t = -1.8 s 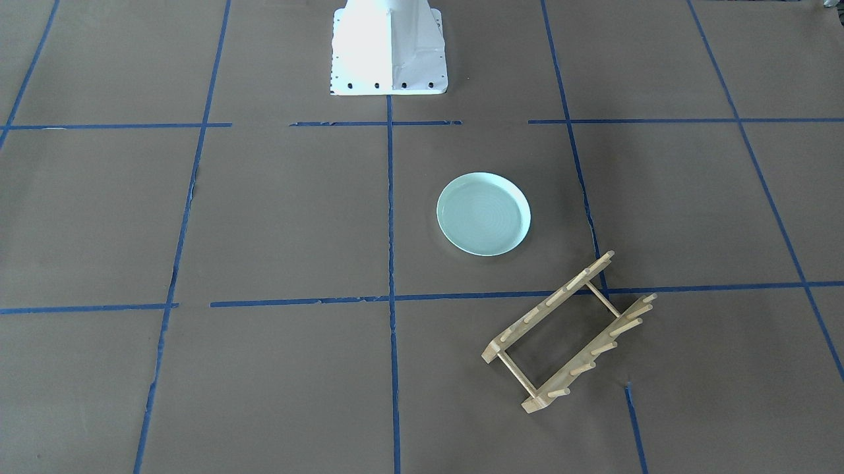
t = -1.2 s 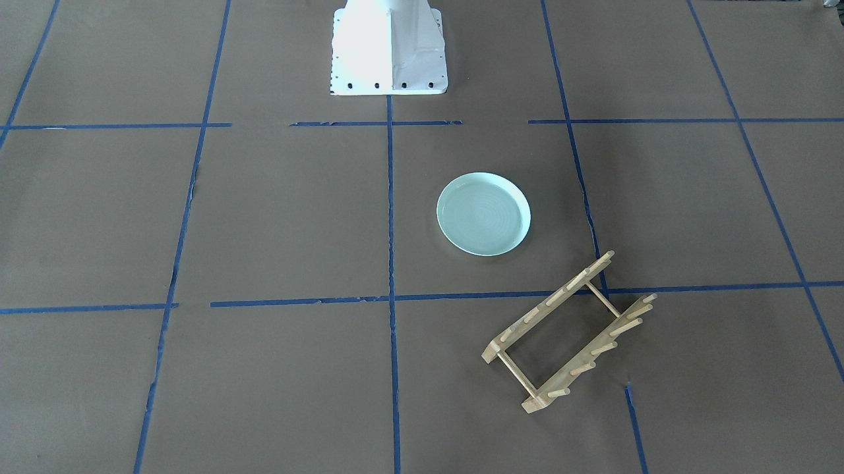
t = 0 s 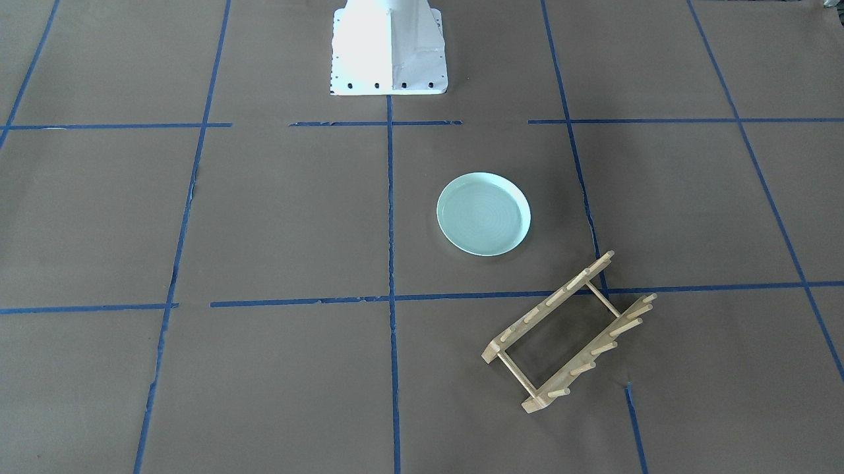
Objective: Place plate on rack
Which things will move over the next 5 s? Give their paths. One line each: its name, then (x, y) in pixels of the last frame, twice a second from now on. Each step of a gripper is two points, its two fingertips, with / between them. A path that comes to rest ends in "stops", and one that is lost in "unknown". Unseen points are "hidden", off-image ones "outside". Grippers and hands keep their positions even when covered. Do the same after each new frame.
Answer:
light green plate: (484, 213) (484, 213) (484, 213) (484, 213) (484, 213) (484, 213) (482, 213) (478, 213) (486, 220) (527, 250) (569, 279)
robot's left gripper: outside (775, 167)/(732, 162) (632, 191)/(591, 194) (512, 201)/(469, 207) (465, 205)/(426, 211) (460, 214)/(424, 218) (454, 211)/(423, 214) (440, 212)/(433, 213) (429, 216)/(427, 217) (431, 220)/(429, 220) (539, 247)/(538, 247)

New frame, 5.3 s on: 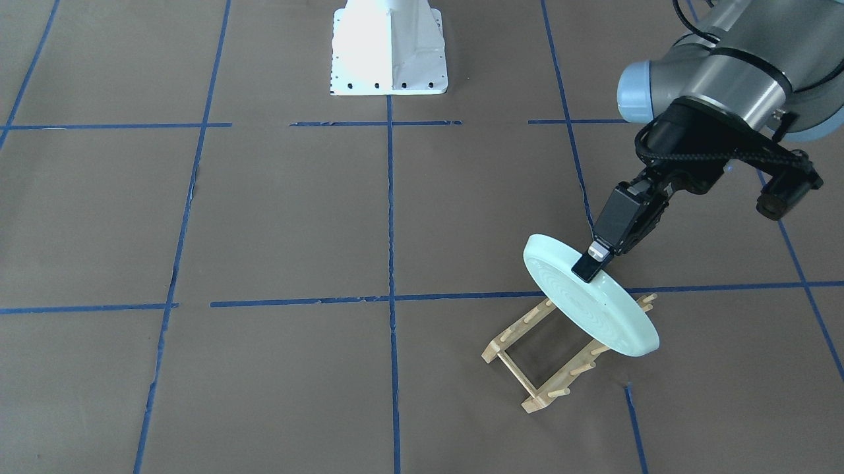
light green plate: (591, 295) (594, 321) (595, 339) (586, 342) (575, 341) (565, 342) (558, 345) (554, 348) stops
robot's left gripper: (579, 274)/(579, 274) (588, 301)/(587, 300) (590, 325)/(589, 324) (570, 320)/(569, 320) (562, 325)/(562, 324) (561, 329)/(560, 329) (559, 332)/(558, 332) (564, 325)/(550, 326) (665, 277)/(624, 280) outside/(794, 228) outside

